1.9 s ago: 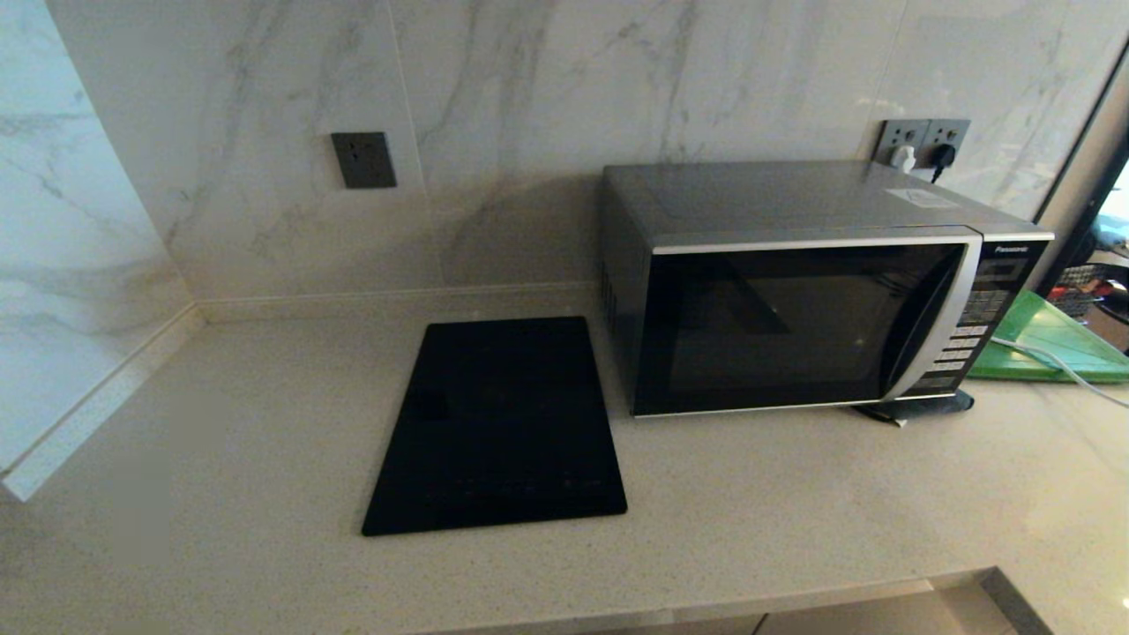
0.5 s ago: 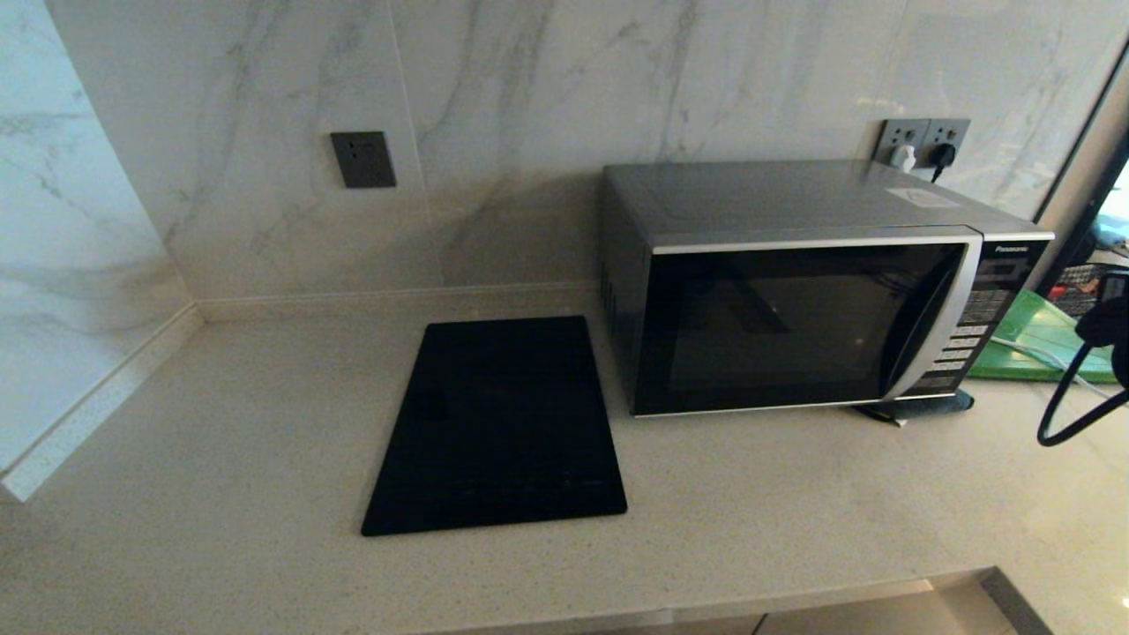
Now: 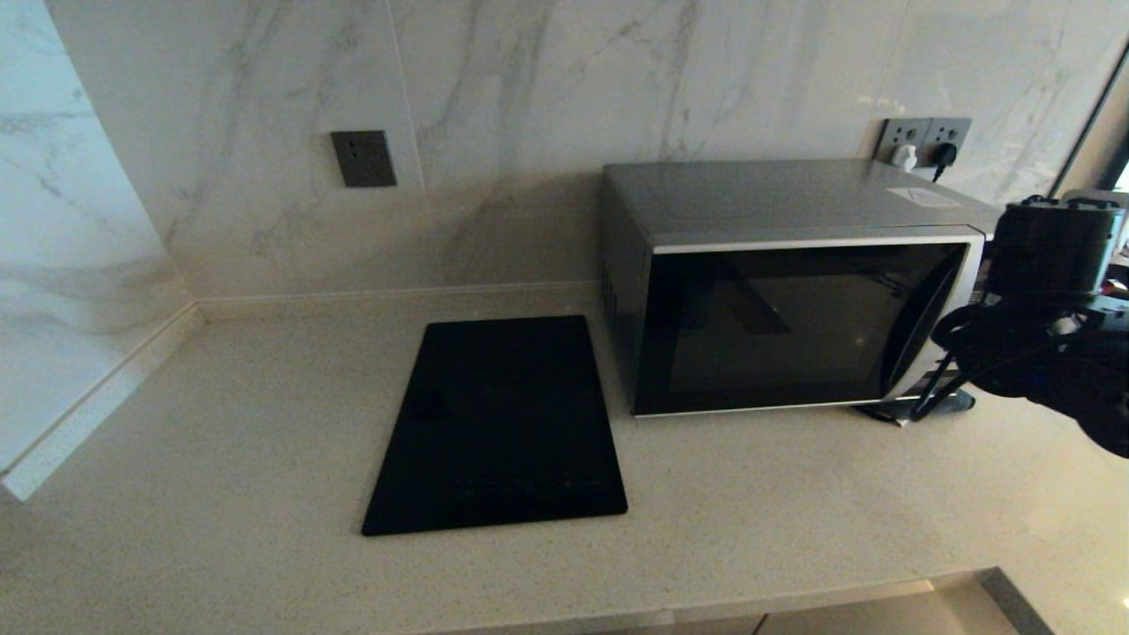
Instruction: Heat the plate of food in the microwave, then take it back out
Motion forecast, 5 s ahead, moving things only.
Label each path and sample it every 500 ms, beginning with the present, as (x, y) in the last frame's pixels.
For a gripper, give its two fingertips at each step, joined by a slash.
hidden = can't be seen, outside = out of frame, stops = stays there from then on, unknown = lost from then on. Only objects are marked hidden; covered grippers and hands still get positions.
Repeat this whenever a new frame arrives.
robot's right gripper: (1038, 292)/outside (992, 286)/(1097, 311) (962, 314)/(1064, 332) (927, 306)/(1027, 322) (914, 317)/(1008, 333) (915, 321)/(1006, 337) (916, 326)/(1006, 341) (926, 325)/(1018, 341) (939, 331)/(1027, 346) (957, 335)/(1003, 343) (948, 345)/(991, 352)

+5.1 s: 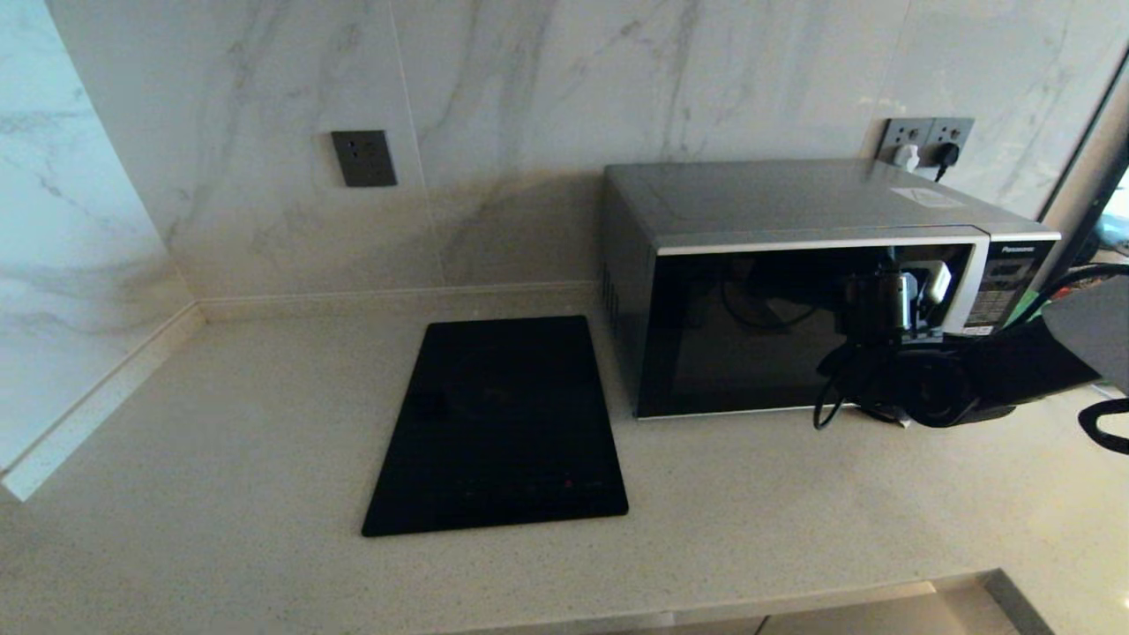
robot's right gripper: (947, 349)/(991, 355) (951, 350)/(996, 355) (956, 349)/(1001, 355) (964, 349)/(1010, 356) (975, 349)/(1019, 355) (970, 345)/(980, 346) (950, 320)/(953, 320) (1037, 192)/(1040, 192) outside (1040, 187)/(1043, 188) (1013, 209)/(1015, 210)

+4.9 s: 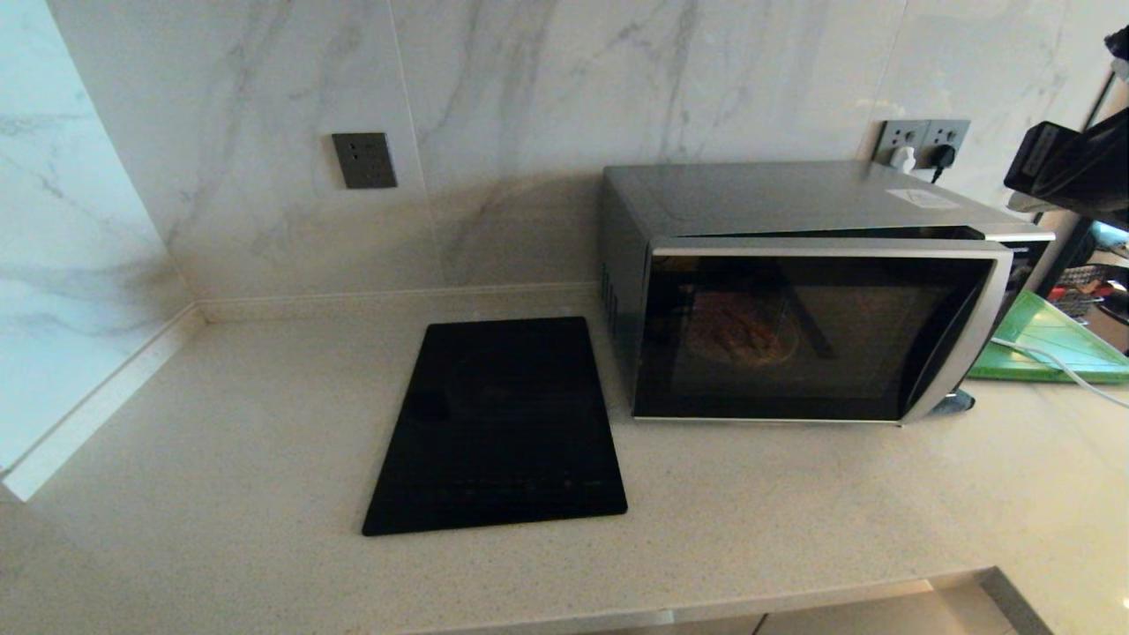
microwave door with dark window: (813, 330) (813, 330) (813, 330) (835, 353) (851, 377) (862, 400) (861, 425) (827, 456) (787, 484) (727, 483) (708, 480)
robot's right gripper: (1021, 204)/(1024, 204) (987, 225)/(989, 226) (969, 238)/(971, 239) (987, 280)/(990, 281) (1037, 277)/(1041, 278) (1103, 297)/(1106, 298) (1079, 369)/(1082, 370) (1058, 410)/(1062, 411) (992, 451)/(995, 451) (861, 496)/(865, 496) (790, 528)/(794, 528)

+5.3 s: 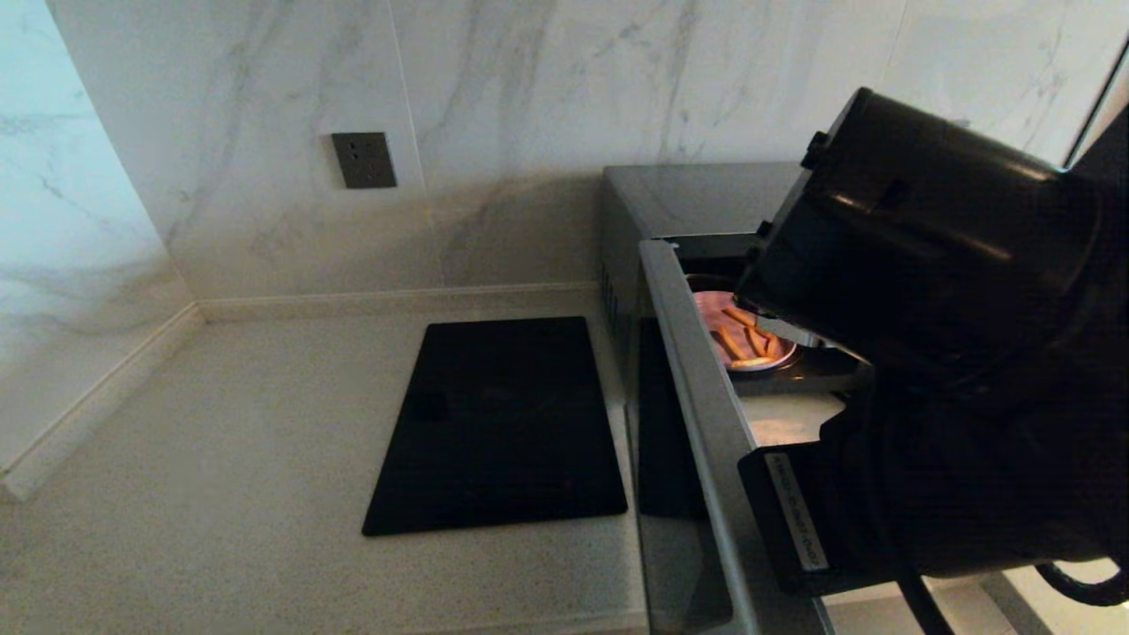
robot's right gripper: (780, 534)/(784, 533) (821, 479)/(825, 479) outside outside outside outside outside (1065, 373)/(1067, 375) (943, 370)/(955, 381) (870, 353)/(921, 397) (837, 351)/(894, 399)

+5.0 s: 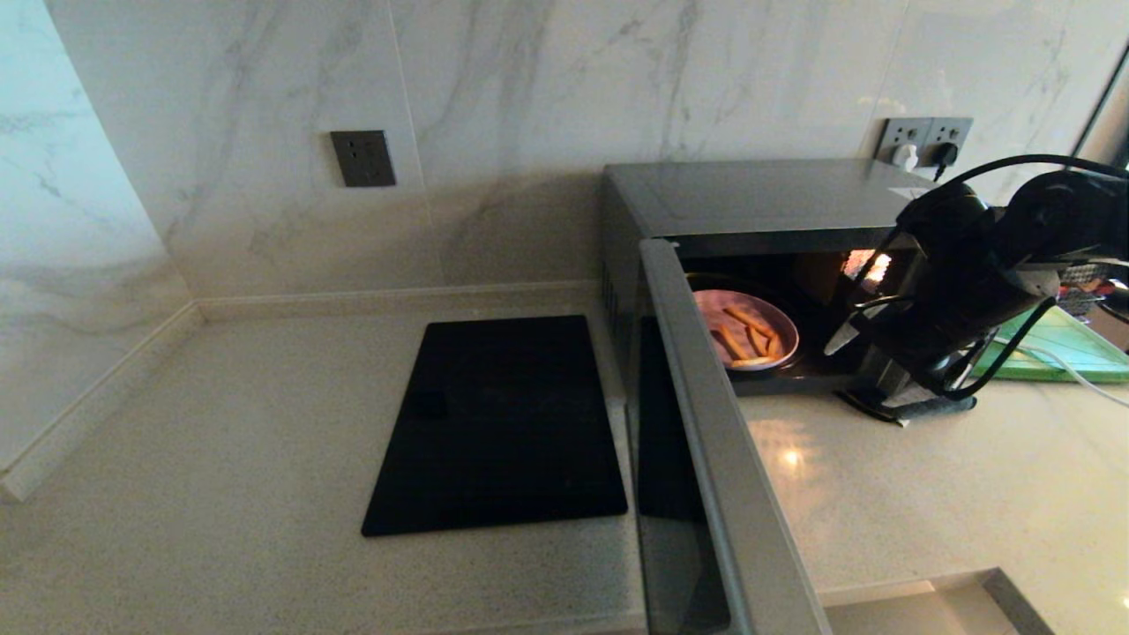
robot's right gripper: (837, 351)/(894, 399) (808, 319)/(855, 369) (796, 336)/(844, 385) (784, 352)/(832, 400) (781, 358)/(830, 405) (779, 363)/(828, 410) (779, 364)/(828, 412) (787, 359)/(837, 407) (791, 344)/(839, 394) (793, 351)/(851, 396) (812, 364)/(882, 406)

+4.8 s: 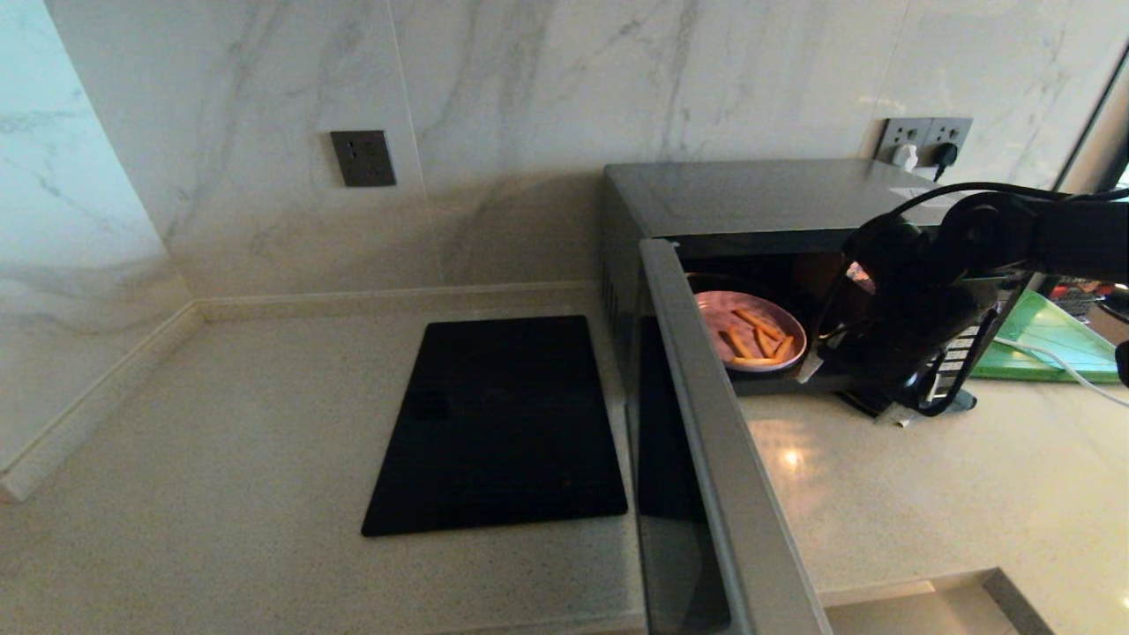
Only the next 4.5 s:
robot's right gripper: (810, 378)/(882, 419) (788, 320)/(837, 372) (772, 302)/(810, 357) (805, 318)/(847, 375) (809, 335)/(847, 393) (807, 342)/(847, 401) (797, 343)/(834, 400) (787, 344)/(822, 400) (782, 343)/(816, 398) (780, 350)/(815, 404)

